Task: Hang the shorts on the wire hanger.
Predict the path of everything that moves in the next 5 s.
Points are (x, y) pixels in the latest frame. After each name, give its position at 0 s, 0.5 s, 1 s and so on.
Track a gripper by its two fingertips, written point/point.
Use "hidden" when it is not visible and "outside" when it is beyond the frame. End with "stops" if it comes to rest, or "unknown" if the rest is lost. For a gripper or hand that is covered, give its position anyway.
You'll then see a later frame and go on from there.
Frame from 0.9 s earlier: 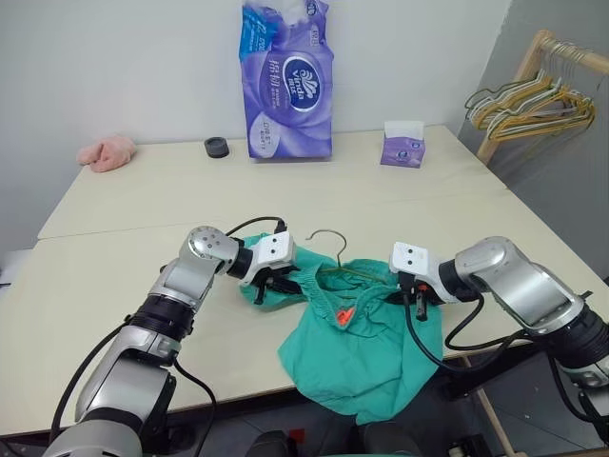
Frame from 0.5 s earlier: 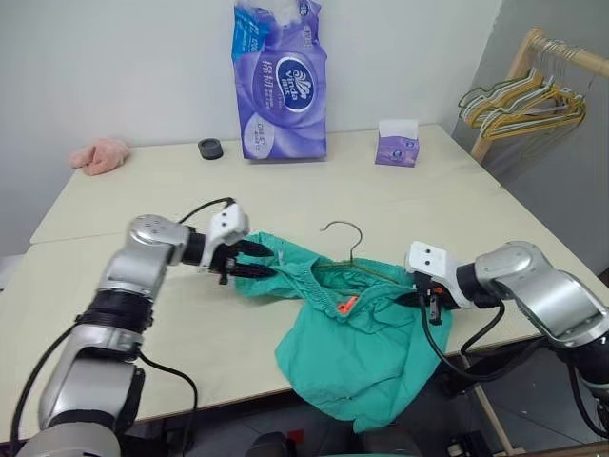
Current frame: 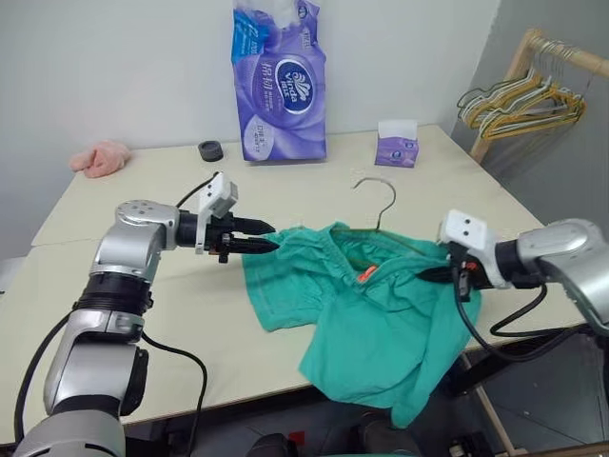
green shorts: (368, 314) (373, 319) (374, 319) (375, 321) (376, 322) (405, 305) (504, 289) (575, 249) (578, 282) stops
wire hanger: (375, 235) (368, 248) (378, 245) (382, 248) (386, 251) (460, 235) (567, 234) hidden hidden hidden hidden
left gripper: (276, 229)/(280, 247) (298, 245)/(307, 271) (295, 255)/(297, 258) (298, 244)/(297, 260) (300, 233)/(298, 261) (334, 202)/(344, 231) (463, 219)/(471, 259) (525, 194)/(535, 241) (560, 161)/(572, 215) (574, 152)/(587, 208) (589, 143)/(602, 200)
right gripper: (415, 275)/(417, 271) (411, 287)/(413, 282) (418, 291)/(420, 287) (420, 294)/(422, 289) (423, 297)/(425, 292) (469, 301)/(472, 296) (552, 305)/(556, 300) outside outside outside outside

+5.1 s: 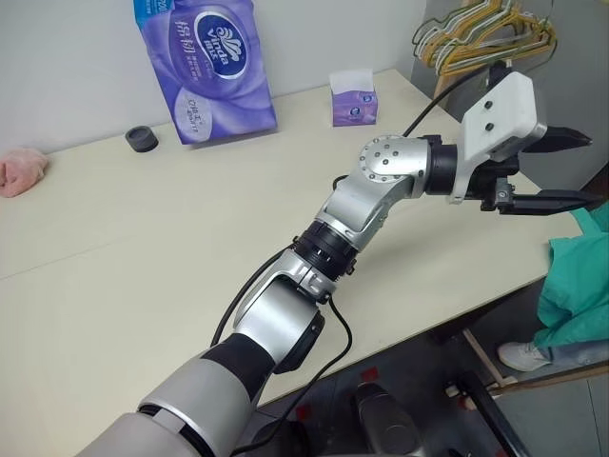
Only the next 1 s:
green shorts: (581, 284) (586, 299) (592, 320)
left gripper: (592, 141)/(605, 199) (435, 164)/(461, 197) (237, 192)/(281, 194)

